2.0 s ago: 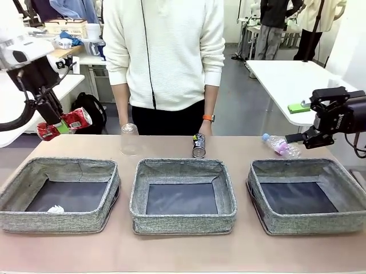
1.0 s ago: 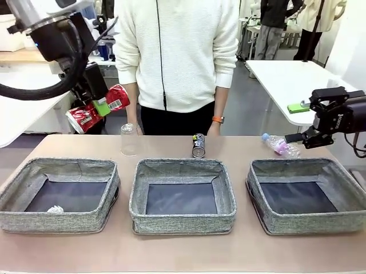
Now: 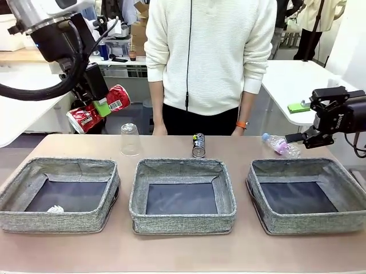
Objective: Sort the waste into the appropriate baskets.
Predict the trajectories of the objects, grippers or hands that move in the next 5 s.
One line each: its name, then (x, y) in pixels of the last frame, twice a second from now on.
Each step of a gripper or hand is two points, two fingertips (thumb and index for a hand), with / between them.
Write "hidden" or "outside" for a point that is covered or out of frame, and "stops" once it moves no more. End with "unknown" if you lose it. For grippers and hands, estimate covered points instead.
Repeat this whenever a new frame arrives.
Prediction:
crushed red can: (98, 109) (133, 85) (168, 60) (181, 43) (182, 38) (188, 43) stops
hand on the left: (166, 138)/(162, 147) (160, 138)/(156, 147) (154, 138)/(149, 147) (152, 138)/(147, 147) (152, 138)/(147, 147) (152, 138)/(148, 147) (153, 138)/(149, 147) (153, 138)/(149, 147) (150, 137)/(146, 146) stops
hand on the right: (230, 141)/(233, 150) (224, 141)/(228, 149) (219, 141)/(222, 149) (217, 141)/(220, 149) (218, 140)/(221, 148) (219, 138)/(223, 147) (216, 138)/(221, 147) (217, 139)/(221, 148) (226, 114)/(225, 123) (252, 123)/(277, 135) (252, 125)/(278, 138)
robot's left gripper: (107, 115)/(100, 114) (132, 101)/(118, 104) (189, 65)/(168, 73) (203, 43)/(181, 50) (205, 39)/(182, 46) (208, 46)/(186, 53) stops

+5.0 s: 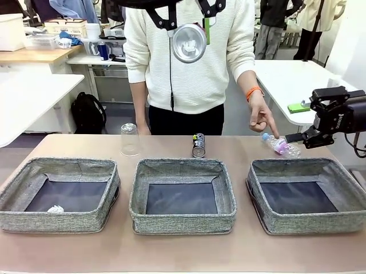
crushed red can: (190, 43) (243, 87) (287, 132) (292, 155) (296, 158) (296, 200) (297, 199) stops
hand on the left: (150, 137)/(146, 146) (151, 137)/(147, 147) (152, 137)/(147, 146) (152, 138)/(147, 147) (152, 138)/(147, 147) (151, 138)/(146, 147) (150, 137)/(146, 146) (149, 137)/(145, 146) (140, 137)/(136, 145) (137, 136)/(133, 145) (141, 136)/(137, 145)
hand on the right: (252, 125)/(278, 138) (254, 127)/(278, 139) (255, 126)/(279, 139) (256, 126)/(279, 139) (257, 126)/(280, 139) (256, 126)/(279, 139) (245, 122)/(257, 132) (233, 118)/(234, 126) (217, 130)/(219, 138) (208, 138)/(211, 146) (210, 138)/(214, 146)
robot's left gripper: (208, 47)/(186, 53) (262, 89)/(241, 95) (301, 136)/(283, 141) (302, 157)/(287, 159) (314, 154)/(282, 159) (313, 153)/(281, 158) (312, 154)/(277, 158) (296, 137)/(258, 139) (243, 129)/(208, 139) (179, 81)/(150, 109) (102, 64)/(94, 102)
robot's right gripper: (287, 139)/(290, 110) (357, 156)/(360, 127) outside outside outside outside outside outside (331, 142)/(334, 115) (277, 126)/(279, 92) (260, 100)/(265, 58)

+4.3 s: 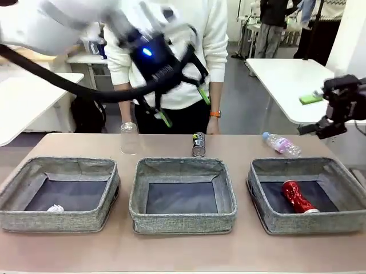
hand on the left: (135, 136)/(131, 145) (139, 136)/(135, 145) (144, 136)/(140, 145) (147, 136)/(143, 145) (148, 136)/(144, 145) (149, 136)/(145, 145) (150, 136)/(145, 146) (149, 136)/(145, 146) stops
hand on the right: (207, 138)/(210, 146) (209, 138)/(213, 146) (211, 138)/(215, 146) (213, 137)/(217, 145) (217, 135)/(221, 142) (220, 133)/(225, 138) (227, 127)/(234, 132) (242, 113)/(258, 121) (247, 110)/(266, 118) stops
robot's left gripper: (208, 104)/(174, 124) (130, 66)/(112, 101) (56, 73)/(64, 115) outside/(14, 136) (5, 83)/(21, 129) stops
robot's right gripper: (299, 133)/(301, 103) (258, 112)/(262, 74) (280, 111)/(280, 70) (329, 113)/(330, 71) (322, 117)/(321, 76) (323, 117)/(323, 76) (323, 117)/(323, 76) (323, 117)/(323, 76) (323, 117)/(323, 76) (322, 121)/(306, 96) (341, 113)/(315, 103)

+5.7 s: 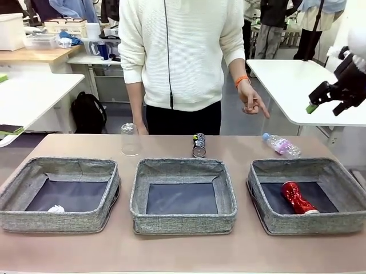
clear plastic bottle with blue cap: (281, 146) (281, 146) (281, 146) (281, 146) (282, 146) (284, 144) (288, 137) (293, 130) (304, 116) (316, 107) (313, 116)
hand on the left: (148, 136)/(144, 145) (148, 136)/(144, 145) (149, 136)/(144, 145) (149, 136)/(145, 146) (148, 136)/(144, 146) (148, 136)/(144, 146) (148, 136)/(144, 146) (147, 136)/(143, 146) (144, 136)/(140, 145) (138, 135)/(134, 145) (134, 137)/(130, 145)
hand on the right: (250, 110)/(269, 118) (250, 111)/(269, 119) (250, 111)/(269, 119) (251, 111)/(269, 120) (250, 112)/(268, 121) (249, 112)/(267, 121) (248, 111)/(266, 119) (247, 110)/(266, 117) (235, 118)/(249, 123) (216, 133)/(221, 136) (209, 137)/(213, 144)
robot's right gripper: (334, 114)/(309, 111) (318, 120)/(298, 122) (300, 133)/(284, 137) (295, 135)/(279, 138) (291, 145)/(276, 147) (285, 149)/(279, 150) (282, 150)/(282, 150) (284, 147)/(283, 147) (297, 124)/(297, 124) (308, 119)/(308, 119) (307, 128)/(307, 128)

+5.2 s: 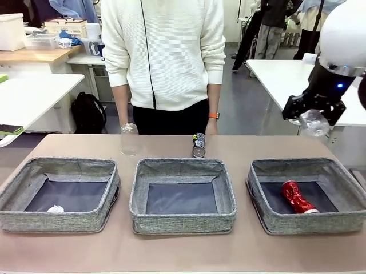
clear plastic bottle with blue cap: (312, 120) (243, 99) (198, 83) (185, 63) (188, 40) (188, 42) (188, 42) (188, 42) (188, 42) (191, 56) (199, 91)
hand on the left: (132, 138)/(129, 146) (138, 136)/(134, 146) (146, 137)/(141, 146) (152, 138)/(148, 147) stops
hand on the right: (206, 139)/(210, 147) (210, 139)/(214, 147) (214, 139)/(218, 148) (217, 139)/(221, 148) (217, 140)/(221, 148) (217, 140)/(221, 148) (215, 139)/(219, 147) (203, 130)/(209, 143) (191, 121)/(199, 138) (184, 115)/(193, 135) (184, 115)/(193, 135)
robot's right gripper: (302, 129)/(302, 129) (242, 110)/(242, 110) (195, 100)/(195, 100) (194, 81)/(194, 81) (195, 61)/(195, 61) (194, 63)/(194, 63) (194, 63)/(194, 63) (194, 63)/(194, 63) (194, 63)/(194, 63) (194, 63)/(194, 63) (197, 95)/(197, 95)

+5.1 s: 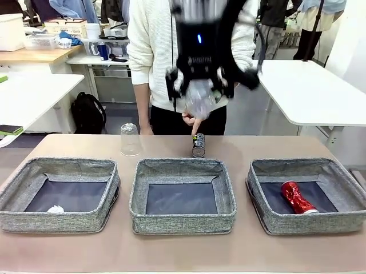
clear plastic bottle with blue cap: (200, 98) (205, 140) (206, 171) (205, 171) (203, 182) (203, 196) (208, 196) stops
hand on the left: (153, 138)/(149, 147) (154, 138)/(149, 147) (155, 138)/(150, 147) (154, 138)/(150, 147) (152, 137)/(148, 146) (147, 136)/(142, 146) (138, 136)/(134, 145) (133, 138)/(129, 146) (135, 138)/(132, 146) (141, 137)/(137, 146) (146, 137)/(142, 146)
hand on the right: (184, 115)/(193, 135) (184, 115)/(193, 135) (185, 114)/(193, 135) (184, 115)/(193, 135) (183, 115)/(193, 135) (186, 115)/(194, 132) (195, 121)/(200, 133) (206, 138)/(210, 147) (206, 139)/(210, 147) (209, 139)/(213, 147) (212, 139)/(216, 147)
robot's right gripper: (200, 109)/(200, 109) (209, 165)/(209, 165) (201, 177)/(201, 177) (212, 174)/(189, 174) (215, 172)/(187, 172) (216, 169)/(186, 169) (220, 127)/(187, 108) (233, 133)/(221, 89) (276, 120)/(276, 77) (293, 114)/(297, 69) (293, 115)/(298, 70)

